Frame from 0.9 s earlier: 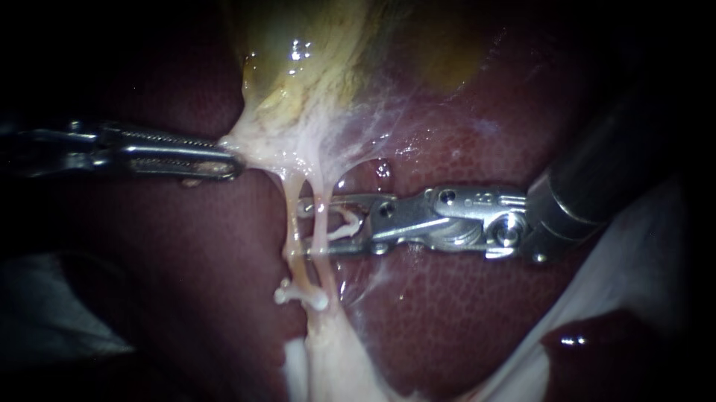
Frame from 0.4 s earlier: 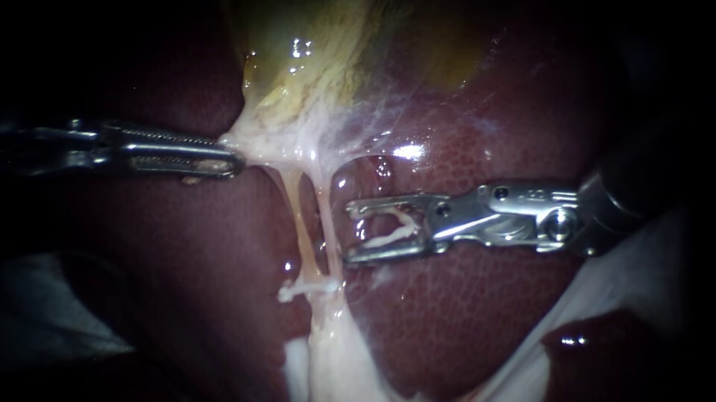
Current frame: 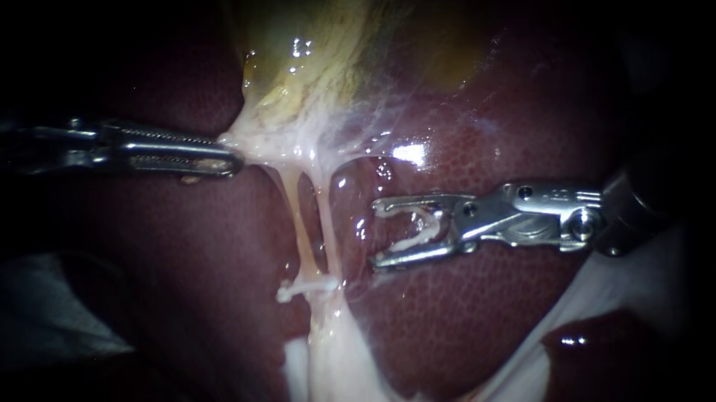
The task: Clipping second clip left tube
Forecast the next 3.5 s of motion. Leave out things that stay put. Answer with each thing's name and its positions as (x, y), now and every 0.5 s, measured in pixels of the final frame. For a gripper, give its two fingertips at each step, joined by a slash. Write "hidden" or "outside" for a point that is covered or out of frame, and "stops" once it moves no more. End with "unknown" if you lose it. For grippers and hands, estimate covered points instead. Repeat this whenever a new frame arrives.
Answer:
white clip being applied: (407, 228) (380, 254) (352, 264) (345, 255) (314, 268) (301, 278) (297, 288) (294, 290)
closed white clip: (308, 289) (305, 289) (305, 289) (307, 287) (302, 289) (297, 296) (295, 302) (292, 311)
yellowish tube: (302, 228) (301, 228) (301, 228) (303, 228) (300, 230) (295, 236) (294, 240) (296, 243)
right gripper: (374, 207)/(370, 264) (341, 233)/(340, 294) (319, 245)/(317, 300) (314, 237)/(309, 289) (281, 250)/(276, 305) (262, 262)/(260, 318) (256, 274)/(256, 326) (252, 287)/(253, 308)

